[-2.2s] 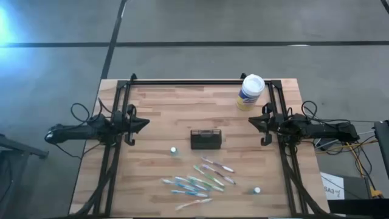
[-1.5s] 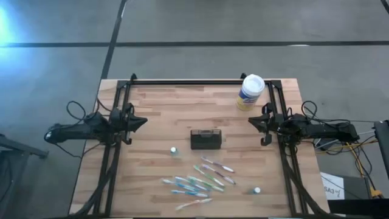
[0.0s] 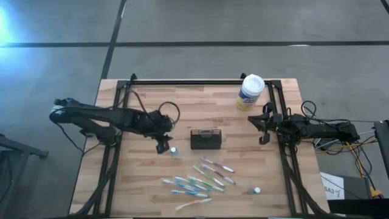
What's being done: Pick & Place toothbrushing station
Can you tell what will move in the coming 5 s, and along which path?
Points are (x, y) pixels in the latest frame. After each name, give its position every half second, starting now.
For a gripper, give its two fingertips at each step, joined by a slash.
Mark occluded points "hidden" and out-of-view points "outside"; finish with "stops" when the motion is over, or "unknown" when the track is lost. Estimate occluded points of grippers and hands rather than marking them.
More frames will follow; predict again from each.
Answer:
robot's left gripper: (171, 130)/(173, 137) (175, 141)/(177, 148) (174, 143)/(176, 150) (174, 144)/(176, 151) (174, 144)/(176, 150) (174, 145)/(175, 149) (175, 146)/(176, 149) (176, 148)/(177, 151) (178, 148)/(179, 155) (178, 144)/(180, 152) (173, 147)/(176, 153)

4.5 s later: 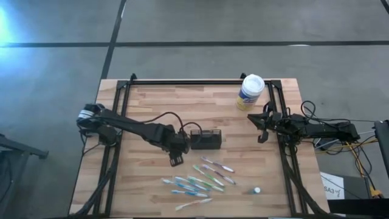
robot's left gripper: (178, 144)/(180, 152) (173, 147)/(176, 153) (176, 147)/(178, 154) (176, 148)/(177, 152) (177, 145)/(177, 148) (164, 136)/(164, 139) (158, 135)/(158, 138) (179, 134)/(178, 138) (203, 134)/(202, 139) (204, 133)/(203, 137) (203, 137)/(202, 141)

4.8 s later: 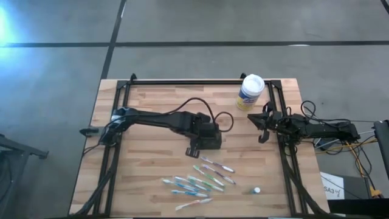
robot's left gripper: (203, 136)/(202, 140) (203, 136)/(202, 140) (203, 137)/(202, 141) (205, 137)/(203, 142) (205, 136)/(203, 142) (206, 133)/(203, 143) (195, 121)/(192, 132) (154, 116)/(154, 116) (156, 123)/(156, 123) (157, 128)/(157, 129) (157, 128)/(157, 129)
robot's right gripper: (247, 116)/(248, 115) (247, 116)/(248, 115) (247, 116)/(248, 115) (247, 116)/(248, 115) (247, 116)/(248, 115) (247, 116)/(248, 115) (247, 116)/(247, 115) (247, 117)/(247, 115) (247, 117)/(247, 116) (247, 117)/(247, 117) (254, 138)/(254, 138)

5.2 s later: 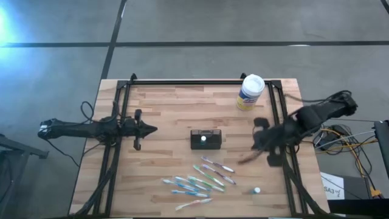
teal toothpaste tube with white cap: (255, 191) (255, 191) (255, 191) (255, 191) (255, 191) (255, 191) (255, 191) (255, 191) (255, 191) (254, 191) (246, 184)
robot's right gripper: (252, 151)/(252, 150) (249, 181)/(245, 174) (256, 192)/(251, 179) (258, 193)/(256, 181) (256, 200)/(253, 187) (258, 199)/(255, 188) (260, 195)/(257, 185) (258, 196)/(255, 186) (257, 197)/(255, 189) (257, 194)/(256, 190) (248, 187)/(247, 183)

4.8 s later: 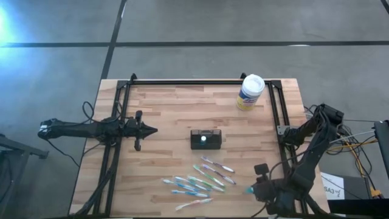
teal toothpaste tube with white cap: (251, 190) (237, 175) (226, 156) (215, 136) hidden hidden hidden hidden hidden hidden hidden
robot's right gripper: (253, 192)/(252, 188) (240, 176)/(239, 172) (225, 154)/(226, 150) (218, 136)/(219, 133) (213, 134)/(214, 130) (199, 133)/(200, 130) (199, 133)/(200, 129) (207, 137)/(208, 134) stops

